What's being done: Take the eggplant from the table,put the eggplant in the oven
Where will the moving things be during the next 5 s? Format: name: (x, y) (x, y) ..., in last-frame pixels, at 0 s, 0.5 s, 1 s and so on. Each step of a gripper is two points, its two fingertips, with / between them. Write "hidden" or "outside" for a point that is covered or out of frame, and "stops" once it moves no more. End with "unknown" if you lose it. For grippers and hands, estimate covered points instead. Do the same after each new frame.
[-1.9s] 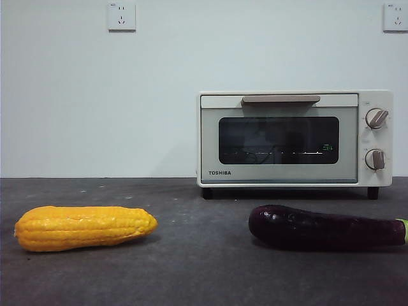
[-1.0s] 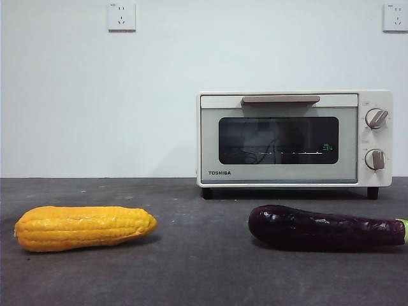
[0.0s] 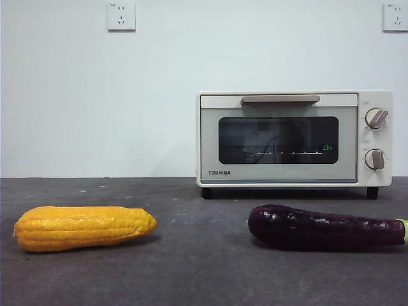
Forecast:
left gripper: outside outside outside outside outside (243, 42)/(244, 40) (252, 66)/(252, 64) (261, 74)/(262, 72) (267, 91)/(267, 90) (273, 95)/(273, 93) (308, 105)/(309, 103)

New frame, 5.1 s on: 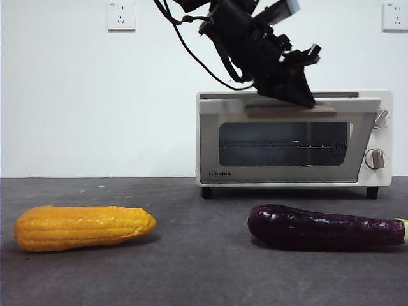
purple eggplant: (331, 228) (331, 228) (331, 228) (331, 228) (331, 228) (331, 228) (331, 228) (331, 225) (329, 230) (329, 210) (306, 118)
oven door with glass window: (287, 140) (300, 191) stops
left gripper: (313, 106)/(314, 104) (343, 125)/(343, 122) (320, 108)/(321, 105) outside outside outside outside outside outside outside outside
right gripper: outside outside outside outside (402, 27)/(407, 27) (376, 112)/(401, 113) (364, 200)/(380, 190) (375, 245)/(380, 238) (360, 240)/(367, 235) (355, 223)/(365, 218) (314, 123)/(334, 123)

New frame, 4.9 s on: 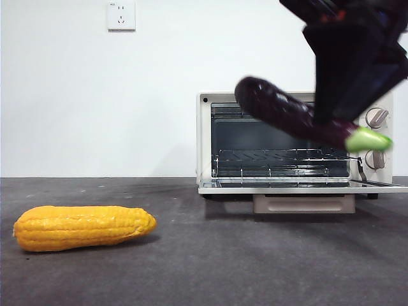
purple eggplant: (311, 117) (288, 122) (279, 125) (296, 131) (302, 143) stops
right gripper: (321, 123)/(340, 122) (288, 125)/(311, 128) (271, 128)/(287, 136) (282, 134)/(297, 141) (284, 126)/(306, 140) (285, 128)/(309, 141) (286, 92)/(310, 106) (311, 31)/(338, 45) outside outside outside

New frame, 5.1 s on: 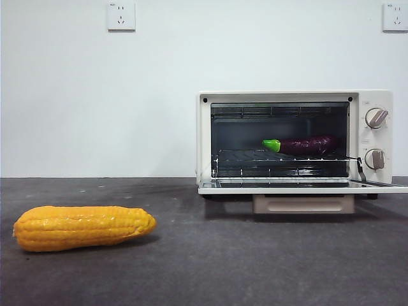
oven door with glass window: (300, 189) (300, 189) (300, 189) (301, 190) (301, 190) (300, 189) (300, 175) (294, 154) (282, 140) stops
left gripper: outside (171, 53)/(171, 51) (169, 116)/(170, 114) (184, 171)/(185, 169) (195, 197)/(197, 194) (201, 208)/(202, 205) (211, 192)/(212, 189) (217, 166)/(217, 164) (212, 147)/(212, 144) (201, 99)/(201, 96) outside

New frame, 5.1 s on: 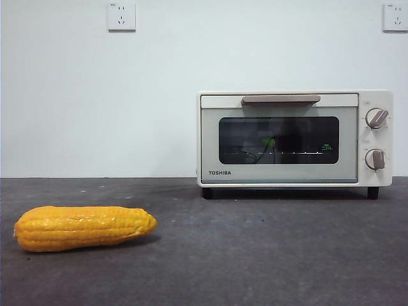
right gripper: outside outside outside outside (394, 9)/(398, 11) (342, 21)/(346, 24) (339, 18)/(343, 21) stops

